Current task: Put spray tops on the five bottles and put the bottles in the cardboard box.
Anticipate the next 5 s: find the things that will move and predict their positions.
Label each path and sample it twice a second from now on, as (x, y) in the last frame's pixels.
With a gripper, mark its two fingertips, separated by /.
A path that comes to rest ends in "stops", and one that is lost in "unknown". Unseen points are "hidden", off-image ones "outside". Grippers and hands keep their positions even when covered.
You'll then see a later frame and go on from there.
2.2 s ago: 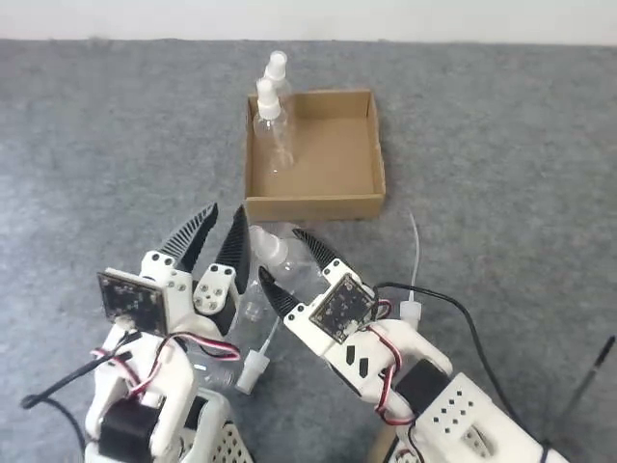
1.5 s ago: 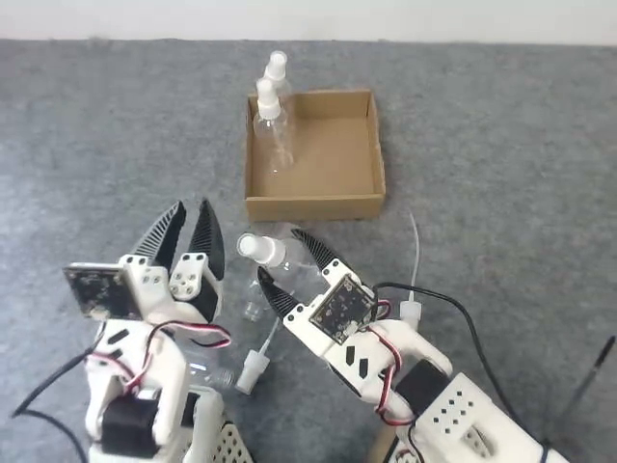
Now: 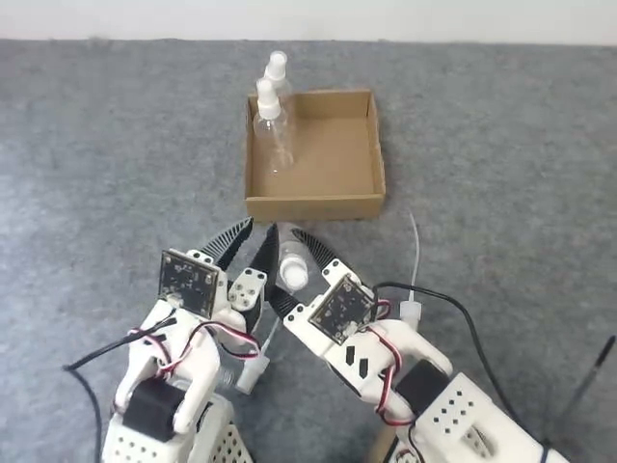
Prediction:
clear bottle with white spray top: (293, 258) (302, 258) (305, 255) (315, 236) (292, 194) (269, 151) (270, 147) (271, 157) (272, 162) stops
left gripper: (253, 217)/(276, 223) (188, 211)/(212, 208) (138, 223)/(161, 218) (141, 228)/(162, 223) (136, 228)/(158, 223) (131, 229)/(153, 223) stops
right gripper: (259, 266)/(292, 229) (268, 258)/(302, 223) (272, 255)/(307, 221) (286, 238)/(322, 207) (262, 195)/(300, 166) (239, 151)/(277, 125) (240, 143)/(281, 123) (243, 153)/(285, 135) (244, 158)/(286, 141) (244, 158)/(288, 141) (244, 163)/(301, 143)

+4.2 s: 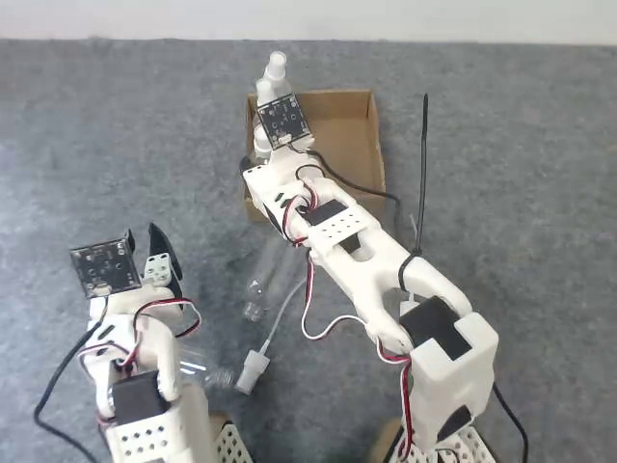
clear bottle without top: (273, 270) (273, 270) (273, 270) (273, 270) (273, 270) (273, 270) (273, 270) (273, 270) (273, 270) (277, 270) (288, 270)
right gripper: (244, 158)/(286, 141) (244, 158)/(289, 141) (245, 167)/(308, 144) (256, 178)/(316, 153) (273, 181)/(330, 157) (297, 192)/(355, 167) (332, 224)/(388, 201) (305, 242)/(356, 229) (278, 259)/(325, 257) (266, 270)/(309, 273) (274, 268)/(315, 272)

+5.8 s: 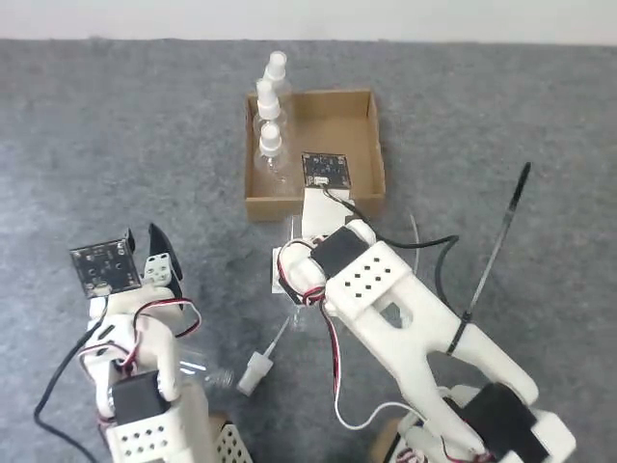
clear bottle without top: (305, 270) (345, 261) (399, 251) (445, 258) (436, 264) (429, 267) stops
right gripper: (287, 266)/(324, 270) (334, 247)/(364, 268) (391, 234)/(415, 264) (440, 240)/(457, 273) (431, 247)/(445, 280) (425, 245)/(442, 287) (424, 240)/(443, 290) (425, 230)/(445, 280) (427, 216)/(455, 261) (425, 214)/(468, 244) (427, 225)/(478, 229)

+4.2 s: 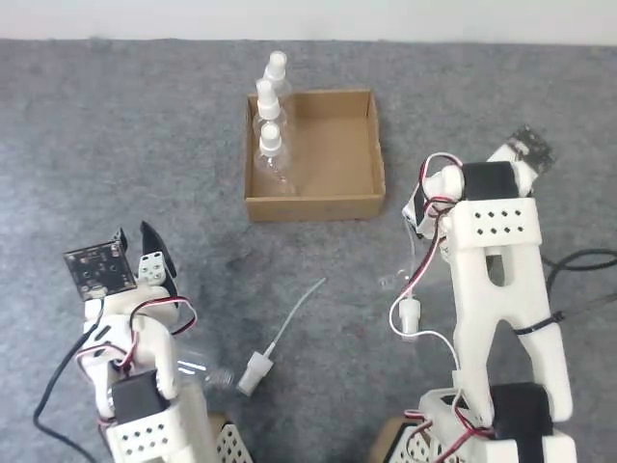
clear bottle without top: (429, 267) (429, 267) (429, 267) (429, 267) (429, 267) (429, 267) (429, 267) (427, 271) (420, 264) (391, 250) (395, 248)
right gripper: (428, 211)/(461, 252) (423, 216)/(472, 239) (430, 231)/(482, 222) (433, 250)/(467, 210) (427, 270)/(442, 225) (420, 290)/(417, 239) (422, 296)/(422, 248) (422, 289)/(422, 255) (408, 277)/(426, 247) (376, 261)/(404, 237) (378, 255)/(409, 237)

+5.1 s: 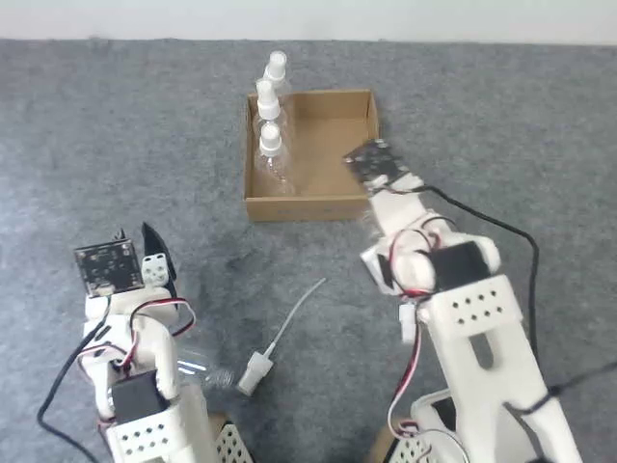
clear bottle without top: (397, 248) (437, 236) (448, 232) stops
white spray top with tube: (271, 348) (271, 348) (271, 348) (271, 348) (271, 348) (270, 340) (269, 325) (267, 309) (264, 290) hidden hidden
clear bottle without top: (183, 368) (183, 368) (183, 368) (183, 368) (181, 367) (179, 363) (176, 358) (174, 353) (174, 348) stops
left gripper: (121, 228)/(145, 222) (132, 238)/(167, 237) (180, 263)/(212, 282) (236, 304)/(265, 330) (253, 321)/(280, 343) (258, 321)/(279, 338) (260, 314)/(274, 325) (261, 304)/(269, 310) (251, 285)/(259, 290) (220, 271)/(228, 275) (182, 256)/(194, 258)
right gripper: (380, 255)/(412, 237) (420, 240)/(455, 230) (431, 235)/(467, 227) stops

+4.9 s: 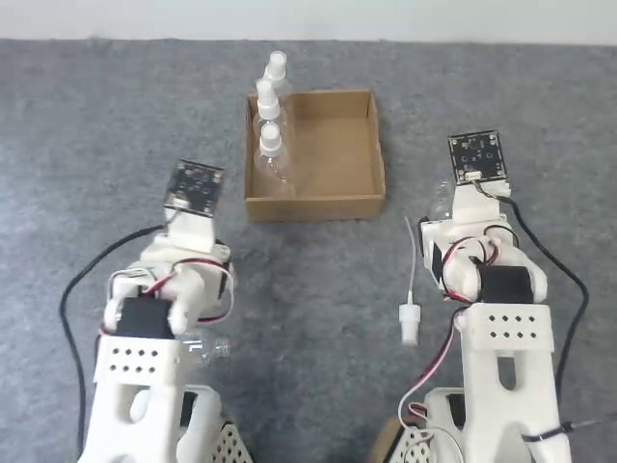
white spray top with tube: hidden hidden (188, 250) (188, 250) (188, 250) (188, 250) (190, 248) (192, 246) (202, 244) (204, 241) (212, 240)
left gripper: (188, 258)/(197, 259) (160, 250)/(184, 251) (131, 243)/(172, 243) (129, 231)/(162, 249) (136, 228)/(158, 259) (145, 231)/(157, 268) (162, 232)/(169, 268) (182, 234)/(185, 266) (202, 235)/(202, 264) (207, 236)/(205, 259) (211, 238)/(210, 247)

